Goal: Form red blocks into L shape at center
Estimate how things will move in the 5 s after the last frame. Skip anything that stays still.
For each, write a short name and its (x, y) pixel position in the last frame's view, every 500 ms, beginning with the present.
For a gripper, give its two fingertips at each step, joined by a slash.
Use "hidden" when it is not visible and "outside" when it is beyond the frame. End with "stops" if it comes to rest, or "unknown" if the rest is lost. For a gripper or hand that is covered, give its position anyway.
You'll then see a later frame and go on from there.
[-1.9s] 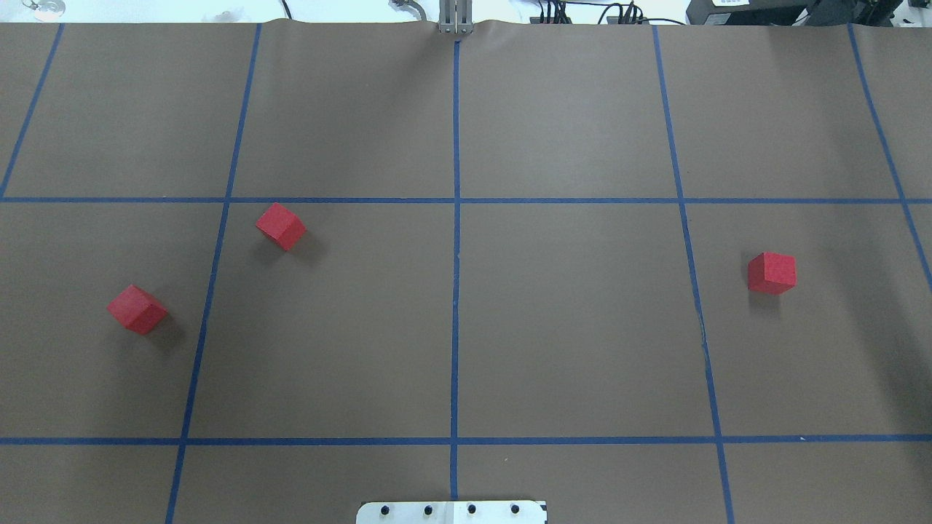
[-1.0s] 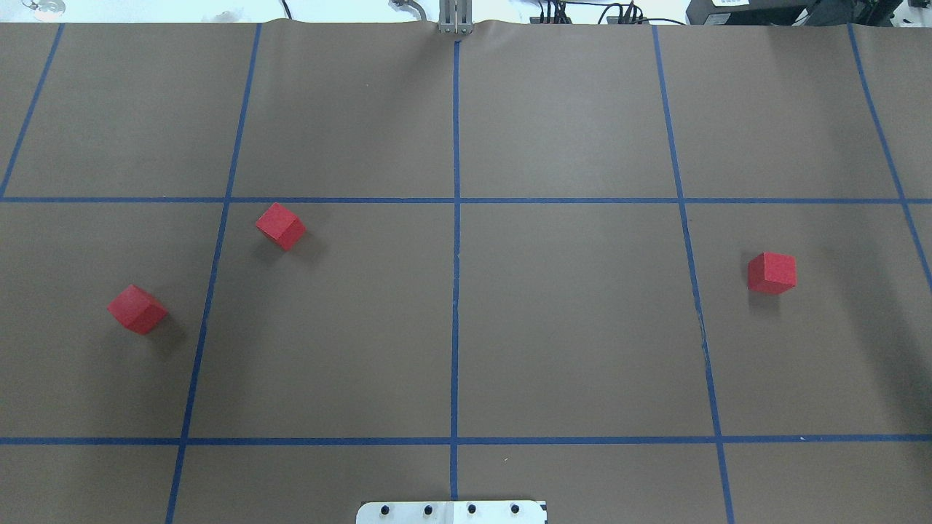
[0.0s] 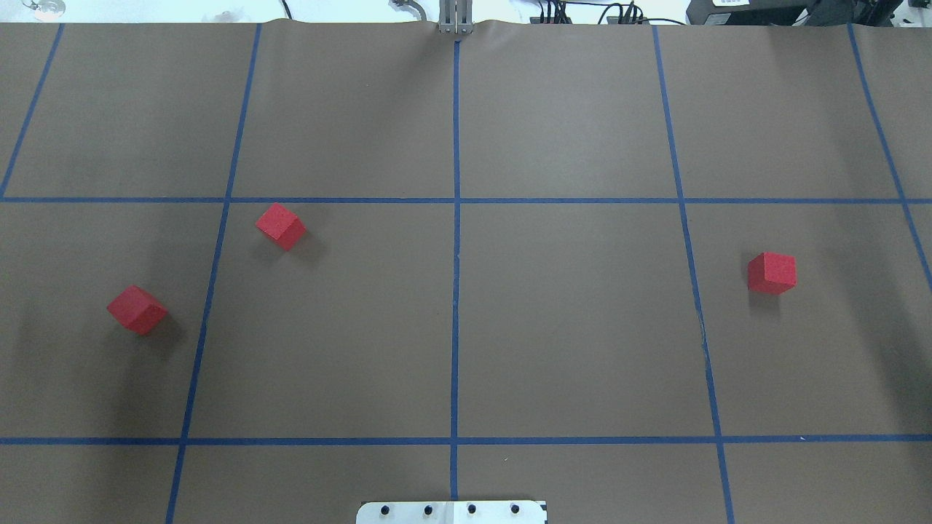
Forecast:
red cube: (772, 272) (772, 272) (772, 272) (772, 272) (772, 272) (772, 272) (771, 272) (756, 266) (669, 244) (532, 260) (456, 288)
robot's right gripper: outside (878, 233)/(930, 236) (791, 246)/(842, 258) (751, 261)/(801, 273) (752, 266)/(800, 278) (756, 269)/(802, 280) (755, 273)/(799, 283) (755, 272)/(784, 279) (659, 246)/(687, 254) (503, 267)/(535, 274) (439, 293)/(472, 298)

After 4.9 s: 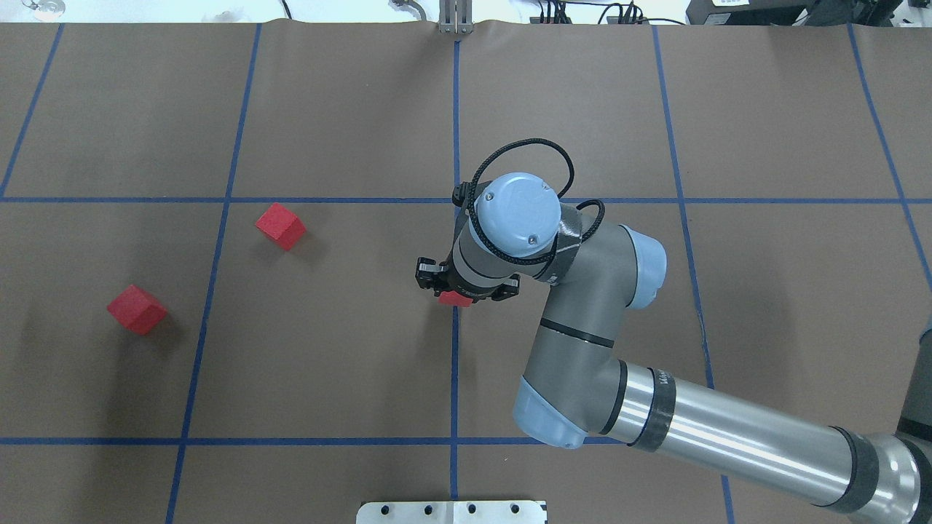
robot's left gripper: outside outside outside outside outside outside (135, 199)/(183, 171) (226, 238)/(270, 202) (256, 245)/(298, 211) stops
robot's right gripper: (443, 291)/(475, 296) (439, 303)/(471, 307) (442, 308)/(474, 312) (443, 310)/(475, 314) (431, 310)/(483, 315) (442, 287)/(499, 293) (523, 251)/(581, 261) (564, 252)/(621, 263) stops

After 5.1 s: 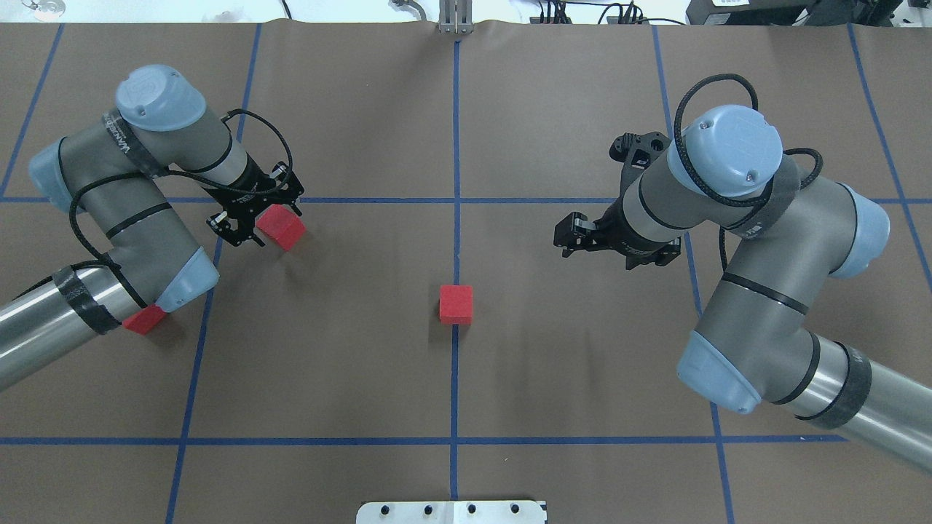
red cube: (280, 226) (303, 215) (334, 213) (380, 227) (425, 240) (455, 252) (455, 260) (456, 266) stops
robot's left gripper: (262, 243)/(299, 213) (275, 236)/(299, 217) (327, 213)/(356, 201) (398, 233)/(430, 234) (436, 234)/(467, 238) (441, 251)/(472, 255) (441, 257)/(472, 261) (442, 263)/(473, 266) stops
robot's right gripper: (568, 252)/(626, 263) (569, 252)/(626, 263) (593, 237)/(651, 248) (627, 232)/(686, 240) stops

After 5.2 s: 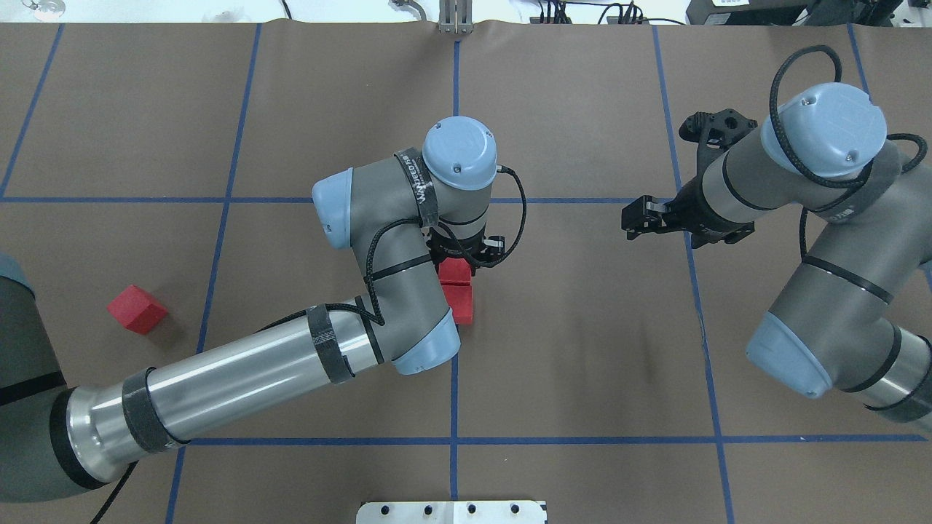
robot's left gripper: (440, 270)/(471, 272) (437, 273)/(468, 275) (439, 277)/(470, 279) (441, 280)/(472, 282) (441, 281)/(472, 282) (442, 281)/(473, 283) (433, 277)/(486, 279) (401, 256)/(459, 256) (234, 273)/(294, 268) (100, 297)/(163, 278) (95, 308)/(146, 273)

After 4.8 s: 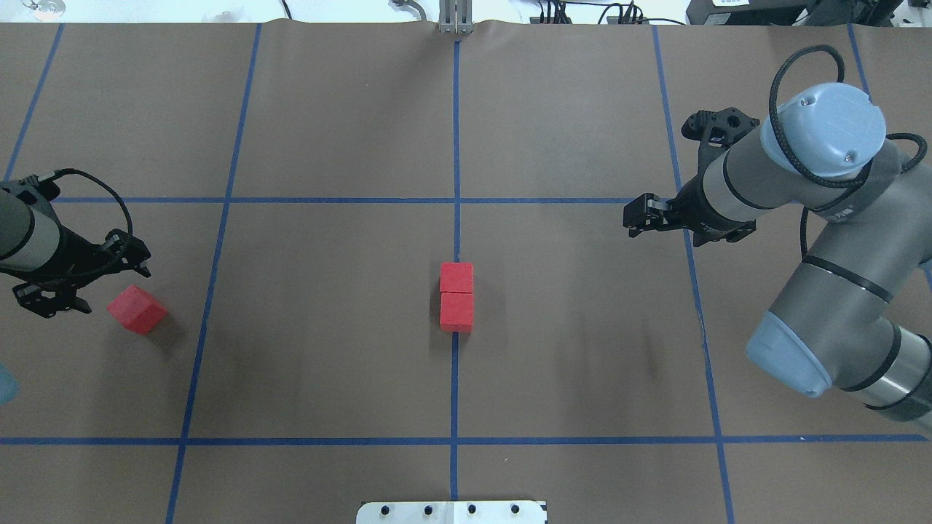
red cube: (137, 309) (137, 309) (137, 309) (137, 309) (140, 312) (157, 304) (228, 273) (328, 253) (387, 260) (408, 272) (418, 277)
robot's left gripper: (90, 306)/(147, 275) (96, 312)/(144, 274) (95, 316)/(143, 278) (102, 325)/(150, 288) (117, 325)/(150, 300) (141, 322)/(169, 300) (211, 283)/(234, 256) (321, 271)/(335, 243) (387, 276)/(393, 247) (402, 290)/(407, 261) (416, 295)/(419, 266)
robot's right gripper: (634, 232)/(693, 240) (634, 231)/(692, 239) (634, 231)/(692, 240) (633, 232)/(692, 240) (634, 232)/(692, 240) (635, 230)/(693, 238) (648, 226)/(707, 234) (697, 223)/(757, 227) (725, 220)/(785, 222) (733, 220)/(793, 222) (734, 221)/(795, 223)

